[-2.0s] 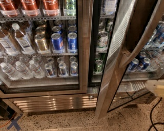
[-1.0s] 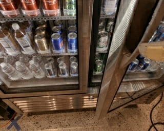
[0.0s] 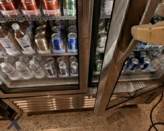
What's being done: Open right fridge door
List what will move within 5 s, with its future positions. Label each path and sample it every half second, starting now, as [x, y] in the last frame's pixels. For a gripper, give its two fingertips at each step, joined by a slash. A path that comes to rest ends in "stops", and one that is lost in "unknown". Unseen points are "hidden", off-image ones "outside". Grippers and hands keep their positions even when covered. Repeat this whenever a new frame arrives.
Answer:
steel-framed glass fridge door: [134, 52] [134, 52] [134, 52] [134, 52] [134, 52] [135, 53] [137, 54] [138, 56] stops
robot gripper: [132, 31]/[145, 33] [132, 31]/[145, 33] [132, 31]/[145, 32] [132, 30]/[144, 30] [132, 29]/[143, 28] [135, 28]/[144, 25] [139, 27]/[147, 23] [143, 27]/[149, 23] [144, 27]/[150, 22] [143, 27]/[152, 21] [138, 30]/[151, 31]

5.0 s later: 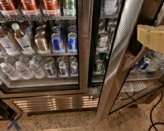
steel-framed glass fridge door: [138, 55] [138, 55] [138, 56] [139, 56] [139, 56] [139, 56] [140, 57] [141, 58] [142, 59] stops
robot gripper: [138, 30]/[151, 31] [138, 30]/[152, 31] [132, 35]/[146, 36] [131, 36]/[145, 38] [130, 37]/[143, 40] [127, 40]/[141, 43] [124, 46]/[138, 50] stops

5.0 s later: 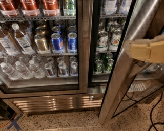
steel-framed glass fridge door: [142, 59] [142, 59] [143, 60] [143, 60] [142, 60] [144, 63] [146, 65] [147, 69] [149, 72] [150, 74] [152, 88]
robot gripper: [124, 46]/[138, 50] [124, 46]/[138, 50] [131, 50]/[140, 53] [137, 57]/[142, 58] [136, 65]/[139, 63] [141, 67]/[143, 65] [146, 70]/[148, 67] [151, 73]/[153, 69] [157, 76]/[159, 72] outside outside

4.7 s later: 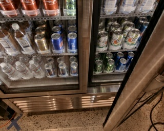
steel-framed glass fridge door: [150, 75] [153, 94] [156, 111] [157, 114] stops

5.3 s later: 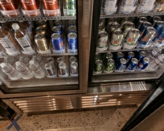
steel-framed glass fridge door: [157, 114] [157, 114] [157, 114] [157, 114] [157, 113] [157, 112] [156, 111] [156, 110] stops

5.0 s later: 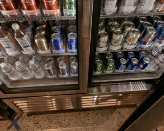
steel-framed glass fridge door: [156, 110] [156, 110] [156, 109] [156, 109] [156, 110] [156, 111] [157, 112] [157, 113] [157, 114] [158, 116] [158, 117]

